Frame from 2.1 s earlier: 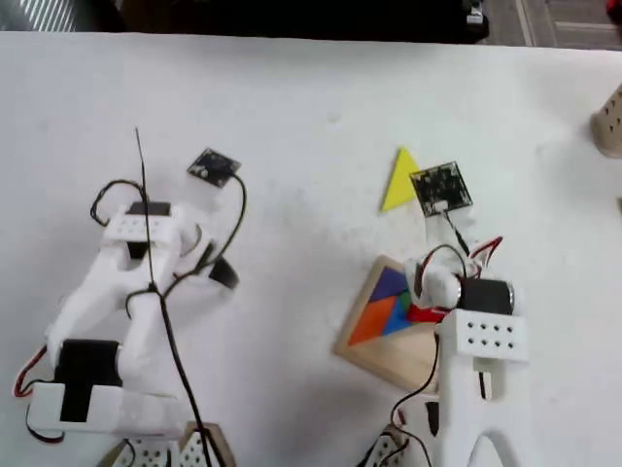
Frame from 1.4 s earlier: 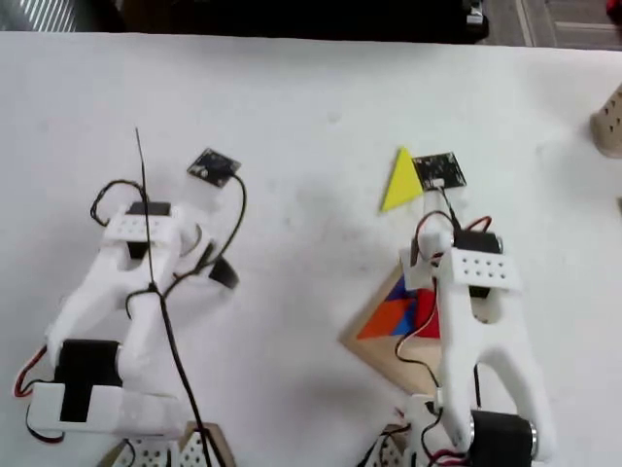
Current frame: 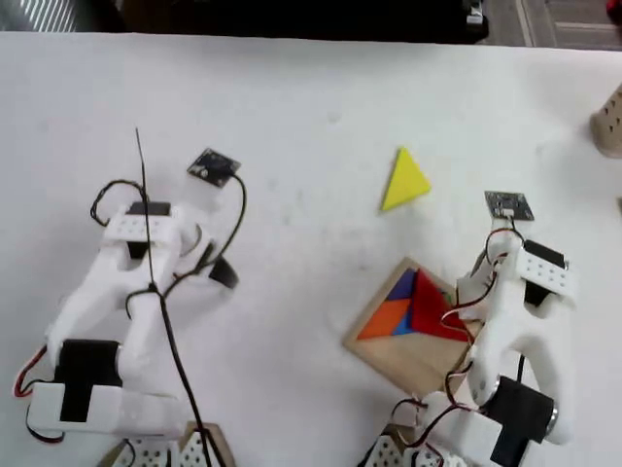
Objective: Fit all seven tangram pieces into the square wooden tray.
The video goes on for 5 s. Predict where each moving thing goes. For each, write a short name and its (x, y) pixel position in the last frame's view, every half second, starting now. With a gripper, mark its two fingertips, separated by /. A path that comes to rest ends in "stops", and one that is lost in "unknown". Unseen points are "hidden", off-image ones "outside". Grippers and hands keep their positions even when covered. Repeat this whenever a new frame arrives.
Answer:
red triangle: (433, 312) (431, 314) (428, 316) (429, 317) (428, 318) (444, 320) (461, 323) (476, 325) (481, 328) (484, 336) (468, 336)
right gripper: (476, 312)/(466, 311) (469, 321)/(460, 321) (462, 331)/(452, 331) (467, 315)/(457, 315) (450, 281)/(441, 282) (462, 286)/(453, 287) (477, 295)/(467, 295) (492, 305)/(483, 305) (516, 326)/(507, 326) (515, 343)/(505, 343) (498, 345)/(489, 345)

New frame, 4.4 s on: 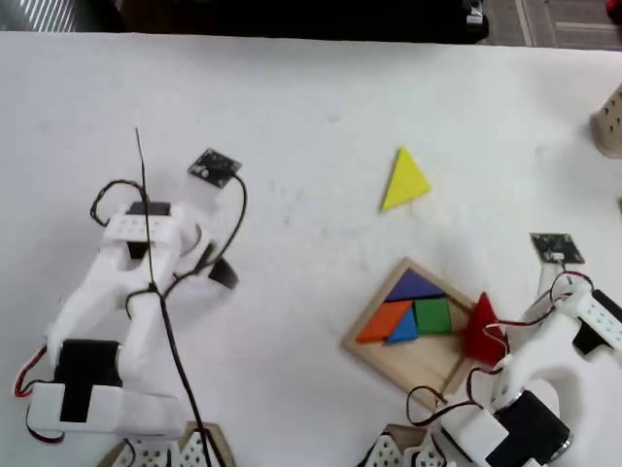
red triangle: (486, 336) (468, 336) (468, 336) (468, 337) (467, 339) (466, 342) (464, 343) (454, 343) (452, 342) (448, 344) (441, 347)
right gripper: (518, 342)/(508, 342) (496, 346)/(487, 347) (512, 333)/(502, 333) (510, 314)/(500, 313) (507, 312)/(497, 311) (511, 325)/(502, 324) (519, 331)/(509, 330) (503, 326)/(494, 324) (498, 315)/(488, 314) (485, 310)/(475, 309) (481, 329)/(472, 328)

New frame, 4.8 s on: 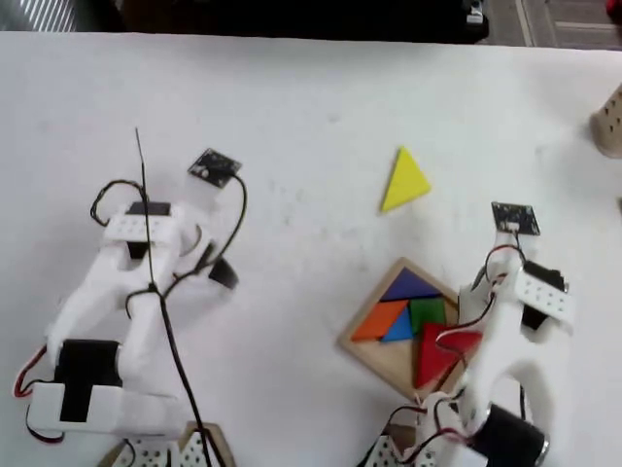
red triangle: (441, 347) (441, 347) (440, 348) (433, 351) (430, 353) (429, 354) (428, 354) (428, 354) (429, 353) (435, 351) (440, 350)
right gripper: (478, 324)/(468, 323) (486, 337)/(477, 336) (489, 345)/(479, 344) (475, 340)/(465, 340) (463, 338)/(454, 338) (446, 335)/(438, 336) (426, 333)/(417, 336) (405, 331)/(397, 336) (405, 347)/(396, 353) (421, 355)/(413, 360) (443, 353)/(435, 358)

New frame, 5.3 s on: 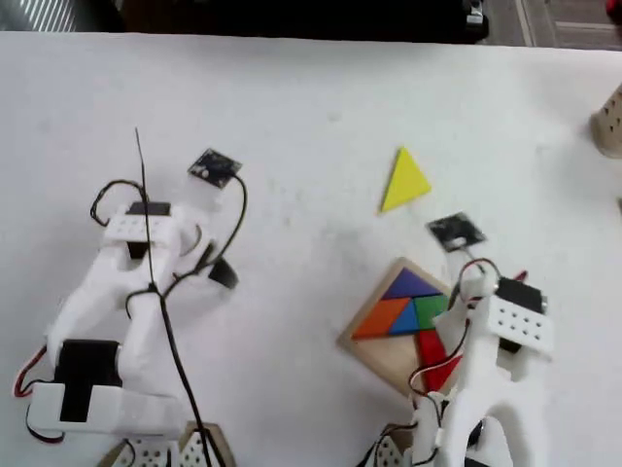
red triangle: (440, 349) (441, 349) (439, 349) (437, 348) (437, 348) (437, 348) (443, 347) (451, 344) (454, 343) (453, 341) (450, 336)
green square: (431, 311) (431, 311) (430, 310) (429, 309) (429, 309) hidden hidden hidden hidden (436, 304) (428, 299)
right gripper: (457, 346)/(448, 351) (480, 364)/(470, 366) (472, 354)/(462, 355) (464, 345)/(454, 346) (463, 345)/(453, 346) (441, 341)/(431, 344) (434, 346)/(425, 350) (436, 353)/(428, 359) (460, 359)/(451, 363) (480, 361)/(471, 363) (474, 360)/(464, 362)

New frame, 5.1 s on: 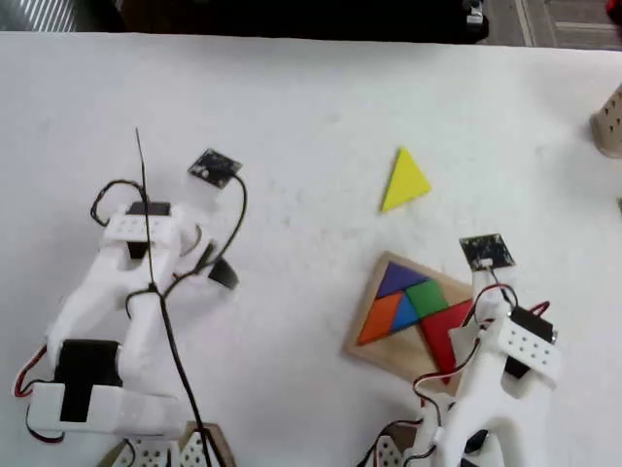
left gripper: (191, 259)/(233, 284) (200, 248)/(244, 271) (243, 215)/(287, 237) (348, 186)/(388, 216) (391, 188)/(426, 220) (379, 200)/(414, 232) (341, 185)/(377, 213) (297, 162)/(335, 186) (237, 209)/(279, 225) (173, 267)/(219, 273) (162, 263)/(206, 270)
right gripper: (472, 360)/(463, 362) (481, 367)/(471, 367) (490, 375)/(481, 373) (491, 375)/(481, 373) (491, 375)/(481, 373) (491, 375)/(481, 373) (491, 375)/(481, 373) (491, 375)/(481, 373) (503, 338)/(493, 336) (518, 292)/(508, 290) (479, 235)/(469, 233)

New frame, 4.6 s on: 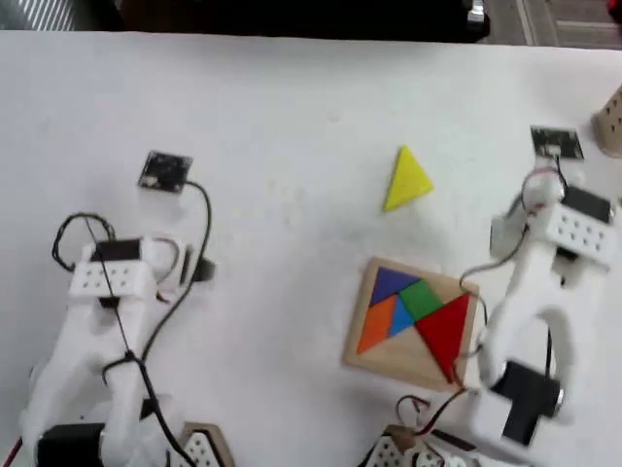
yellow triangle: (407, 181) (394, 186) (381, 192) (366, 197) (354, 200) (353, 203) (334, 236) (315, 269) (309, 280) stops
left gripper: (166, 264)/(212, 271) (160, 263)/(204, 269) (154, 263)/(195, 266) (152, 263)/(192, 266) (151, 263)/(192, 266) (149, 263)/(190, 266) (149, 263)/(190, 266) (149, 263)/(190, 266) (193, 271)/(230, 285) (259, 284)/(290, 314) (295, 277)/(323, 311)
right gripper: (510, 256)/(501, 254) (467, 227)/(458, 226) (424, 198)/(415, 197) (401, 195)/(391, 194) (390, 195)/(380, 194) (396, 165)/(386, 164) (377, 193)/(366, 194) (358, 221)/(346, 223) (400, 276)/(388, 277) (472, 344)/(461, 343) (498, 382)/(489, 380)

